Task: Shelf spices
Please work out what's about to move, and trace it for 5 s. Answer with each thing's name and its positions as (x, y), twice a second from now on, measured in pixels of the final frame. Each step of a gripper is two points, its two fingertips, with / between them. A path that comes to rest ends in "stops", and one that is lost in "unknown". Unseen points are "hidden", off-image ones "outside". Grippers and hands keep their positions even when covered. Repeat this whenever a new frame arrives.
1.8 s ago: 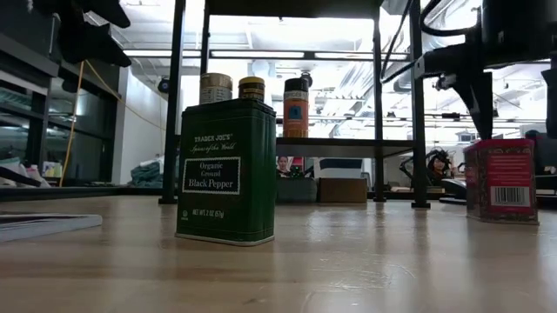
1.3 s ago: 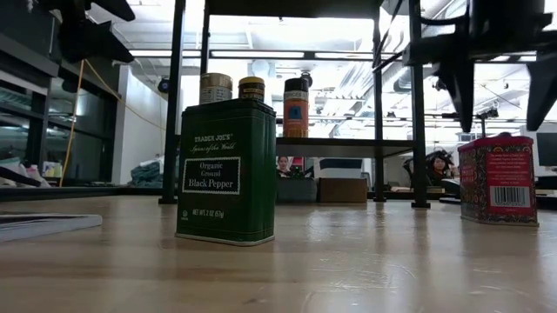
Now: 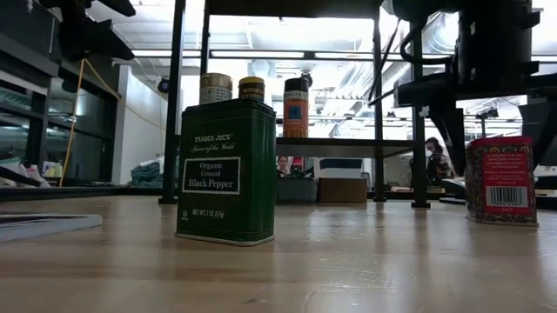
red spice tin: (501, 181) (414, 124) (350, 94) (335, 112) (333, 116) stops
green black pepper tin: (226, 172) (226, 172) (226, 172) (226, 172) (226, 172) (226, 172) (226, 172) (226, 172) (225, 172) (235, 161) (287, 114)
robot's left gripper: (134, 57)/(133, 16) (136, 57)/(136, 18) (139, 58)/(142, 20) (139, 58)/(143, 20) (139, 58)/(143, 20) (126, 41)/outside (12, 35)/outside (132, 33)/outside (135, 44)/outside (142, 44)/outside (152, 52)/(135, 18)
robot's right gripper: (461, 176)/(525, 176) (396, 136)/(432, 144) (331, 81)/(353, 86) (326, 96)/(349, 102) (320, 91)/(348, 97) (330, 47)/(357, 54) outside/(369, 5) (246, 20)/(288, 73) (213, 53)/(255, 96) (206, 119)/(244, 138) (285, 46)/(298, 56)

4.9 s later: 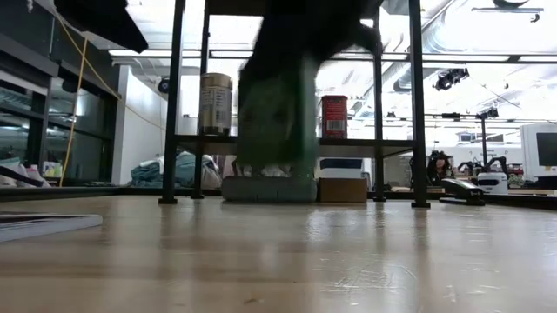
green black pepper tin: (277, 117) (328, 99) (367, 87) (368, 96) (365, 106) (362, 115) stops
robot's left gripper: (146, 50)/(124, 14) (182, 62)/(174, 31) outside outside outside outside outside outside (117, 19)/(117, 19) (125, 18)/(125, 17) (148, 2)/(148, 2)
robot's right gripper: (253, 85)/(269, 96) (363, 52)/(376, 53) (355, 73)/(368, 73) (359, 86)/(371, 85) (350, 91)/(371, 90) (363, 80)/(385, 78) (374, 28)/(396, 34) (438, 92)/(439, 92) (469, 97)/(469, 97) (445, 50)/(445, 50) (423, 29)/(423, 29)

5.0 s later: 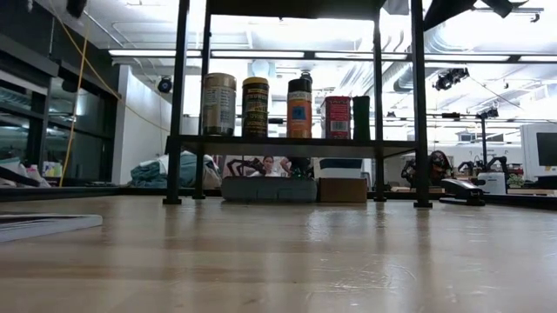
red spice tin: (336, 117) (326, 117) (316, 116) (312, 114) (306, 108) (294, 103) (294, 103) (294, 103) (297, 103) stops
green black pepper tin: (361, 117) (350, 117) (342, 116) (339, 114) (335, 108) (326, 103) (326, 103) (326, 103) (328, 103) stops
black shelf rack: (297, 96) (286, 96) (284, 96) (281, 94) (269, 88) (257, 83) (257, 83) (257, 83) (259, 83) (261, 84) (263, 84)
gold spice jar: (218, 104) (208, 105) (199, 107) (190, 104) (170, 93) (150, 87) (150, 87) (150, 87) (152, 87) (155, 88) (158, 89)
yellow-lidded spice jar: (255, 107) (244, 107) (236, 109) (229, 106) (214, 97) (197, 90) (197, 90) (197, 90) (199, 90) (202, 91) (204, 92)
orange spice jar with black lid: (299, 109) (287, 109) (279, 109) (274, 106) (264, 98) (251, 92) (251, 92) (251, 92) (253, 92) stops
gray plastic case: (270, 190) (270, 190) (270, 190) (270, 190) (265, 190) (257, 190) stops
robot's left gripper: (148, 2)/(148, 2) outside (171, 14)/(171, 14) (178, 15)/(178, 15) outside outside outside outside (111, 6)/(111, 6) (126, 72)/(126, 72) (135, 89)/(135, 89)
robot's right gripper: (423, 29)/(423, 29) (412, 23)/(412, 23) (398, 17)/(398, 17) (402, 19)/(402, 19) (407, 9)/(407, 9) outside outside outside outside outside (426, 37)/(426, 37)

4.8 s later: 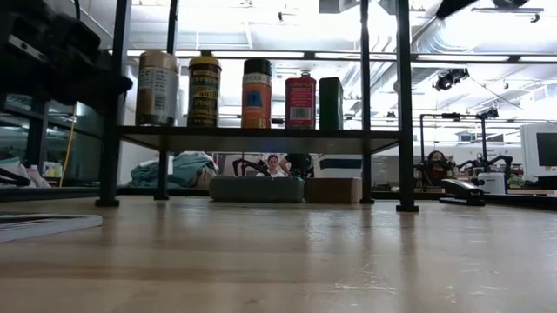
robot's right gripper: (439, 14)/(439, 14) (422, 80)/(422, 80) (430, 92)/(430, 92) (429, 147)/(429, 147) (430, 122)/(430, 122) (425, 94)/(425, 94) (428, 84)/(428, 84) (435, 78)/(435, 78) stops

